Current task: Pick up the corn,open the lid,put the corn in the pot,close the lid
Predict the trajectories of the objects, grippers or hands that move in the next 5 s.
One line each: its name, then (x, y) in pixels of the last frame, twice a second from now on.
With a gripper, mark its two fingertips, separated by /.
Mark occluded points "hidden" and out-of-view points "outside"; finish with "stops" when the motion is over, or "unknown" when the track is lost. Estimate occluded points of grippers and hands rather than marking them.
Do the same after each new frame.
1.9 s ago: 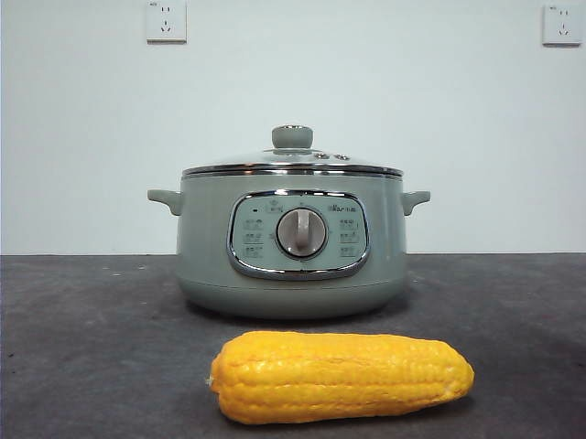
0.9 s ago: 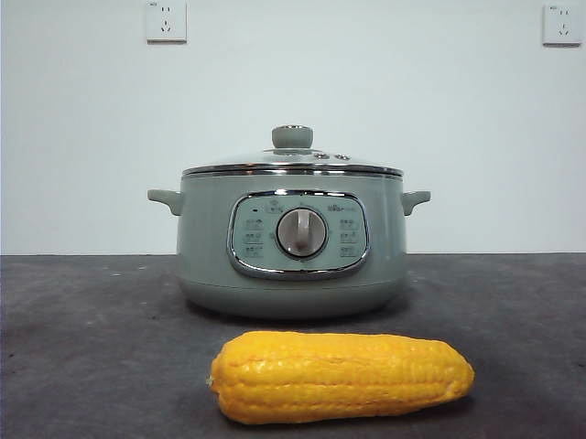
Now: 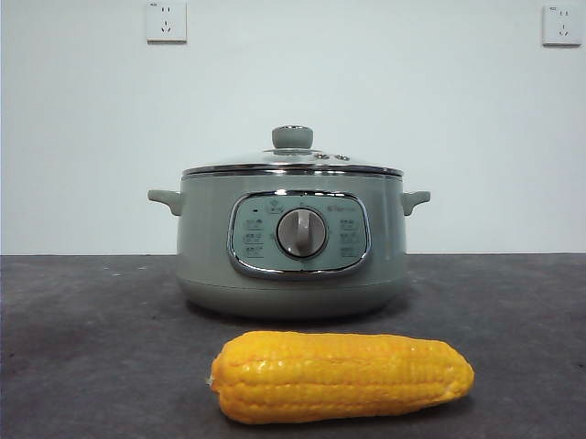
yellow corn cob: (341, 377) (341, 377) (341, 377) (341, 377) (341, 377) (347, 375) (421, 216) hidden hidden hidden hidden
left gripper: outside outside outside outside outside outside outside outside (241, 85)/(275, 70) (268, 142)/(329, 128) (275, 145)/(321, 138)
right gripper: outside outside (392, 177)/(435, 199) (340, 280)/(385, 267) (293, 403)/(341, 348) (313, 427)/(348, 385) (366, 249)/(409, 234) outside outside outside outside

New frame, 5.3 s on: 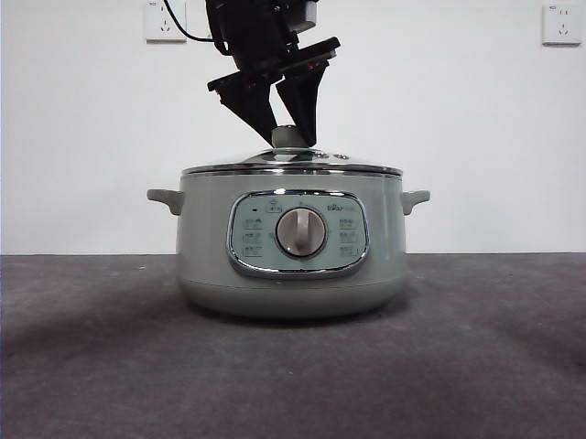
yellow corn cob: hidden hidden (447, 11) (303, 79) (285, 145) hidden hidden hidden hidden hidden hidden
glass pot lid with knob: (292, 156) (273, 135) (176, 51) (96, 8) (89, 5) (89, 5) (93, 5) (111, 9) (177, 47) (257, 112) (288, 145)
left gripper: (277, 147)/(312, 145) (258, 123)/(294, 121) (183, 38)/(220, 39) outside outside outside outside outside outside (241, 88)/(280, 88) (273, 129)/(310, 128)
right gripper: outside outside outside (272, 87)/(318, 85) (259, 191)/(297, 187) (254, 244)/(301, 240) (267, 182)/(331, 184) (287, 110)/(358, 117) outside outside outside

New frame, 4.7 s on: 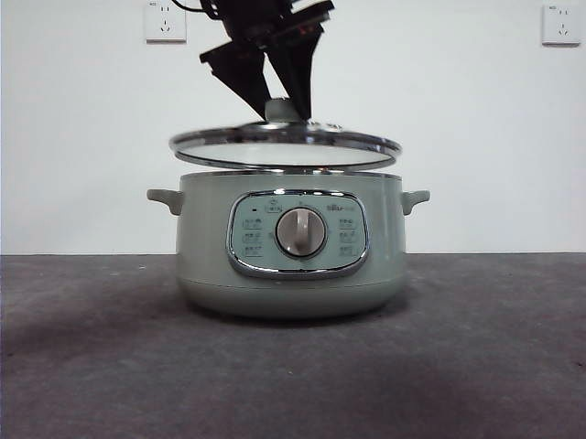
glass pot lid with knob: (285, 141) (291, 149) (290, 154) stops
left gripper: (271, 121)/(308, 120) (276, 136)/(312, 135) (276, 144)/(311, 143) (277, 147)/(312, 145) (277, 147)/(312, 145) (267, 122)/(323, 113) outside outside outside outside outside

